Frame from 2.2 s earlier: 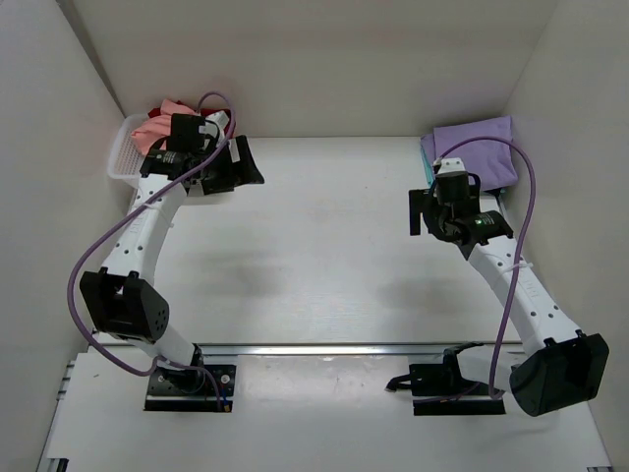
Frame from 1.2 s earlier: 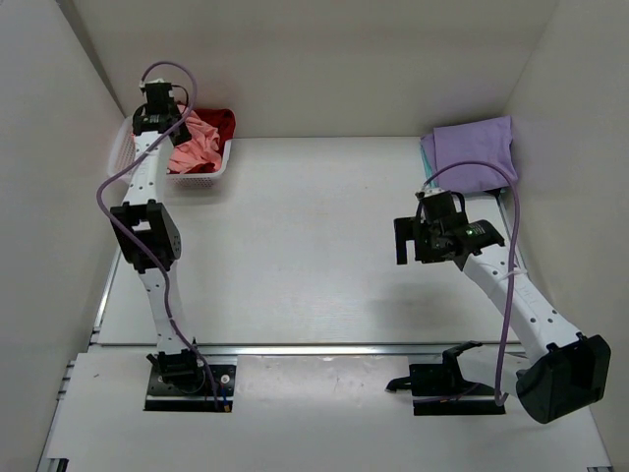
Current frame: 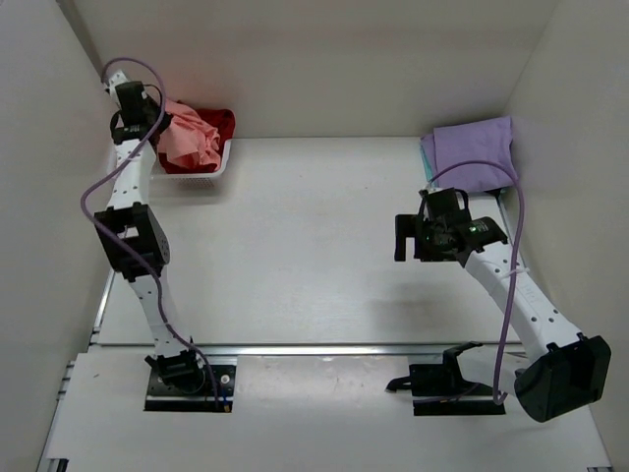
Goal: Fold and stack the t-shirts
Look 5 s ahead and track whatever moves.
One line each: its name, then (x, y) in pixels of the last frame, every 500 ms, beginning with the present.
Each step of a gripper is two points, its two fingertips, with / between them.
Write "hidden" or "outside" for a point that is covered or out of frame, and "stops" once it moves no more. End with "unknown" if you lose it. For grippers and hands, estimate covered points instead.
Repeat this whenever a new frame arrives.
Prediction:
pink t-shirt: (186, 136) (199, 139) (261, 153) (311, 208) (330, 290) (330, 290) (331, 289) (358, 253) (399, 228) (406, 242) (406, 241)
robot's left gripper: (164, 115)/(164, 115) (179, 103)/(179, 103) (272, 75)/(272, 75) (256, 140)/(259, 138) (251, 213)/(262, 205) (282, 264)/(294, 258) (288, 268)/(288, 268) (269, 132)/(269, 132) (277, 177)/(279, 175) (338, 206)/(346, 200) (351, 216)/(361, 212)
robot's right gripper: (396, 255)/(431, 255) (395, 236)/(429, 236) (404, 232)/(439, 233) (400, 234)/(435, 235) (364, 277)/(394, 272) (359, 307)/(375, 304) (362, 318)/(362, 318) (390, 176)/(390, 176) (397, 162)/(397, 162) (395, 171)/(395, 171) (398, 173)/(398, 173)

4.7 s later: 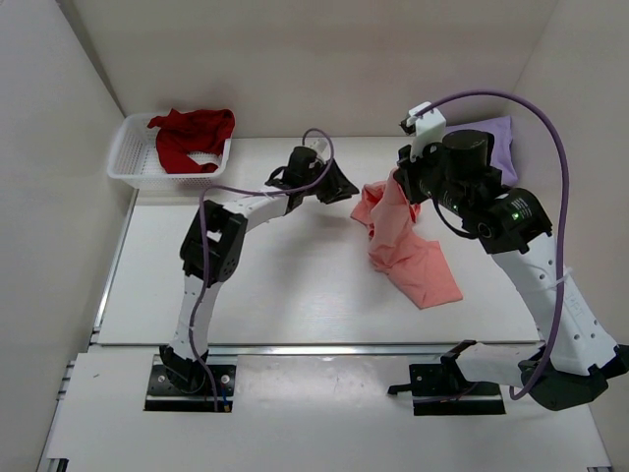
pink t-shirt: (405, 242) (406, 241) (407, 241) (367, 162) (363, 137) (345, 182) (354, 152) (344, 160) (335, 185) (328, 194) (345, 127)
robot's left gripper: (350, 195)/(359, 190) (352, 210)/(363, 206) (365, 209)/(365, 209) (244, 80)/(244, 80) (191, 34)/(191, 34) (221, 67)/(221, 67) (233, 79)/(233, 79) (226, 133)/(226, 133) (199, 101)/(199, 101) (235, 126)/(235, 126) (214, 67)/(214, 67)
robot's right gripper: (395, 174)/(395, 174) (399, 171)/(399, 171) (399, 170)/(399, 170) (503, 132)/(503, 132) (558, 59)/(558, 59) (472, 79)/(472, 79) (446, 77)/(446, 77) (435, 142)/(435, 142) (487, 83)/(487, 83) (426, 117)/(426, 117) (450, 62)/(450, 62)

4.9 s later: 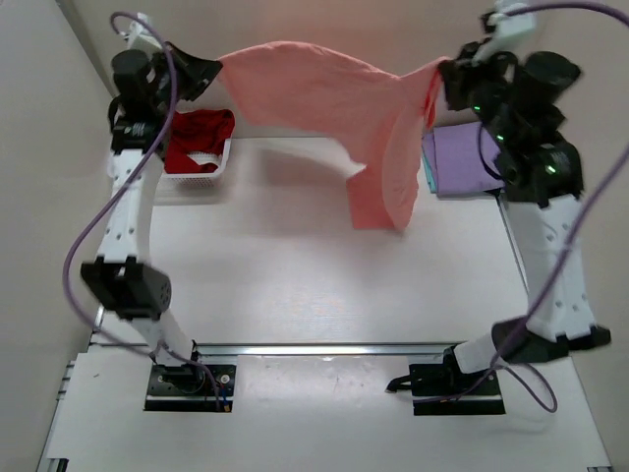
pink t-shirt: (348, 116) (328, 204) (327, 191) (328, 195) (320, 243) (332, 204) (333, 126) (329, 203) (329, 241) stops
robot's left gripper: (218, 65)/(218, 65) (239, 228)/(239, 228) (221, 165)/(221, 165) (180, 143)/(180, 143) (168, 123)/(168, 123) (242, 174)/(242, 174) (197, 63)/(197, 63) (232, 243)/(233, 243) (230, 255)/(231, 254) (230, 264)/(231, 263) (225, 269)/(225, 268)
robot's right gripper: (444, 63)/(444, 63) (390, 230)/(390, 230) (424, 171)/(424, 171) (478, 148)/(478, 148) (477, 133)/(477, 133) (413, 162)/(413, 162) (481, 63)/(481, 63) (396, 266)/(402, 267) (391, 266)/(406, 267) (390, 284)/(403, 284) (400, 291)/(400, 291)

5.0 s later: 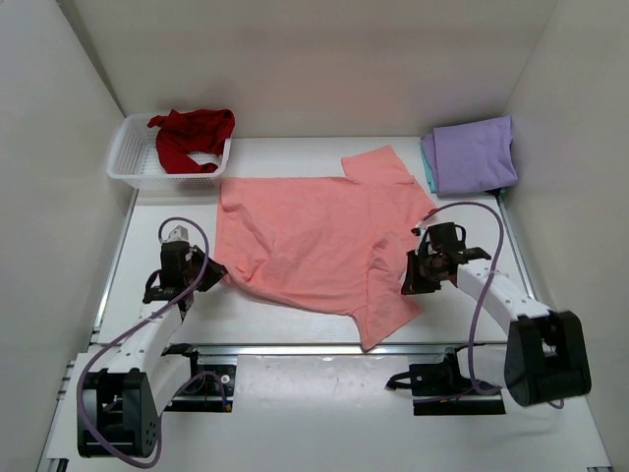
robot's left gripper: (225, 270)/(225, 269) (221, 274)/(222, 274) (221, 268)/(222, 268) (210, 262)/(211, 261) (198, 232)/(199, 231) (204, 220)/(204, 219) (207, 216)/(208, 215) (209, 231)/(210, 230) (210, 236)/(211, 235) (215, 238)/(216, 237) (218, 242)/(219, 241)
robot's right gripper: (401, 291)/(401, 291) (423, 286)/(423, 286) (428, 302)/(428, 302) (437, 301)/(437, 301) (440, 288)/(440, 288) (447, 277)/(447, 277) (400, 276)/(408, 281) (389, 270)/(399, 274) (417, 273)/(417, 273) (423, 293)/(434, 302) (413, 304)/(425, 310)

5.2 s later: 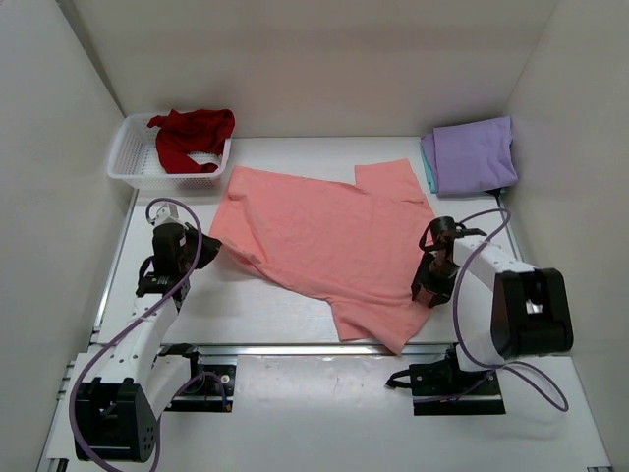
pink t-shirt: (338, 244) (337, 238) (338, 238) (338, 238) (338, 238) (336, 235) (333, 227) (332, 222) stops
robot's left gripper: (218, 242)/(219, 241) (220, 247)/(221, 247) (222, 251)/(223, 250) (229, 251)/(229, 251) (228, 254)/(229, 253) (204, 248)/(205, 247) (201, 241)/(202, 241) (208, 237)/(209, 237) (207, 231)/(215, 224) (198, 239)/(210, 231) (215, 243)/(215, 243)
robot's right gripper: (415, 298)/(427, 303) (416, 267)/(429, 271) (421, 262)/(438, 268) (406, 318)/(420, 326) (410, 314)/(410, 314) (421, 291)/(421, 291) (428, 265)/(428, 265) (422, 242)/(422, 242) (418, 224)/(421, 225) (410, 225)/(416, 227) (396, 237)/(402, 240)

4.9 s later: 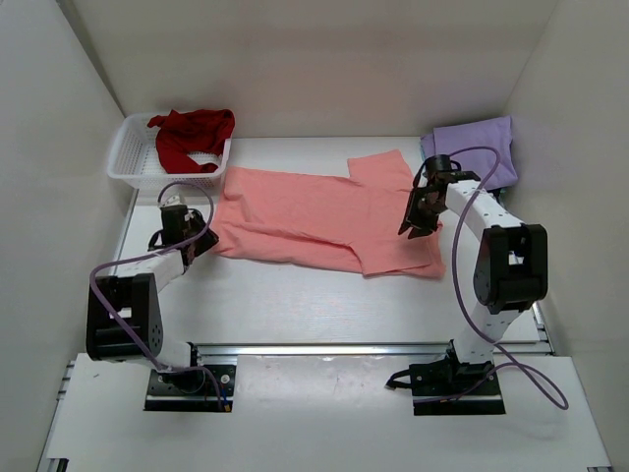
pink t-shirt: (331, 218) (331, 221) (330, 231) (332, 240) stops
robot's left gripper: (207, 242)/(216, 236) (212, 250)/(212, 250) (206, 268)/(206, 268) (179, 278)/(197, 269) (207, 252)/(214, 248) (225, 238)/(236, 234) (220, 239)/(229, 236) (225, 244)/(225, 244) (215, 251)/(216, 251) (212, 216)/(220, 213) (240, 264)/(247, 261)
robot's right gripper: (400, 233)/(406, 235) (391, 253)/(397, 255) (396, 269)/(401, 270) (414, 288)/(419, 290) (406, 281)/(411, 282) (400, 280)/(405, 281) (399, 279)/(403, 281) (399, 279)/(404, 280) (400, 279)/(404, 281) (403, 276)/(408, 277) (401, 269)/(408, 271)

